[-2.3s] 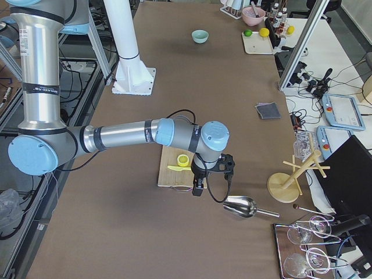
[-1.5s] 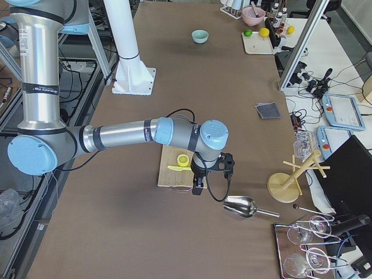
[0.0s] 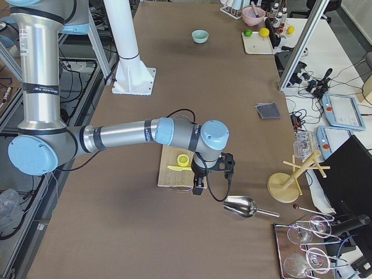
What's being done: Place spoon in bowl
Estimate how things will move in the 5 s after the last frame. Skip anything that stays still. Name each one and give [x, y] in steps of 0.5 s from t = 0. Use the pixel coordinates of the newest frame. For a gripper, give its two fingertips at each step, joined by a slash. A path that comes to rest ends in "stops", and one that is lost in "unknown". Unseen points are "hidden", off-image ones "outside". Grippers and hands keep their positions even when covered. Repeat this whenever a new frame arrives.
mint green bowl: [200, 37] [200, 37] [200, 37] [200, 37] [200, 37] [202, 38] [209, 43] [215, 47] [216, 66] [215, 73] [215, 76]
robot's left gripper: outside outside [209, 8]/[208, 11] [206, 25]/[205, 28] [204, 31]/[202, 34] [201, 36]/[200, 37] [204, 37]/[203, 37] [213, 48]/[213, 48] [213, 64]/[213, 64] [213, 72]/[213, 72] [212, 72]/[212, 73]
robot's right gripper: [197, 170]/[196, 190] [199, 168]/[198, 189] [199, 168]/[198, 189] [199, 168]/[198, 189] [199, 168]/[198, 188] [200, 166]/[199, 187] [209, 156]/[211, 175] [217, 139]/[219, 156] [212, 128]/[217, 144] [207, 122]/[212, 137] [203, 121]/[207, 135]

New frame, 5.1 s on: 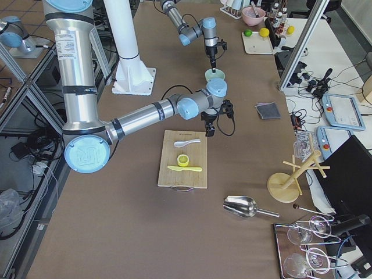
white spoon: [186, 143] [186, 143] [186, 143] [186, 143] [186, 143] [186, 143] [189, 137] [199, 114] [210, 91] [218, 72] [220, 70]
robot's left gripper: [212, 71]/[212, 73] [218, 59]/[218, 63] [226, 45]/[223, 50] [226, 43]/[223, 48] [226, 43]/[224, 48] [226, 43]/[223, 48] [226, 43]/[223, 48] [231, 33]/[228, 40] [233, 15]/[230, 22] [230, 8]/[228, 15] [228, 8]/[226, 15]
robot's right gripper: [202, 121]/[206, 135] [197, 125]/[201, 139] [193, 131]/[198, 144] [195, 135]/[199, 148] [193, 133]/[197, 147] [192, 137]/[195, 146] [193, 137]/[194, 139] [200, 117]/[201, 120] [215, 89]/[215, 91] [225, 69]/[225, 71] [226, 67]/[226, 69]

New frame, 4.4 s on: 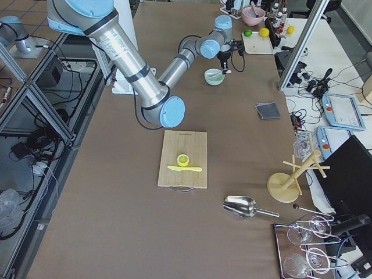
robot's left gripper: [231, 9]/[229, 15] [229, 8]/[226, 15] [228, 8]/[225, 15] [227, 9]/[225, 15] [227, 9]/[225, 15] [228, 6]/[226, 13] outside outside stops
robot's right gripper: [223, 72]/[224, 74] [227, 67]/[227, 69] [222, 68]/[222, 70] [222, 70]/[222, 71] [223, 67]/[224, 73] [225, 64]/[227, 74] [228, 92]/[230, 105] [220, 138]/[225, 155] [214, 170]/[217, 190] [211, 178]/[211, 198] [211, 178]/[211, 199]

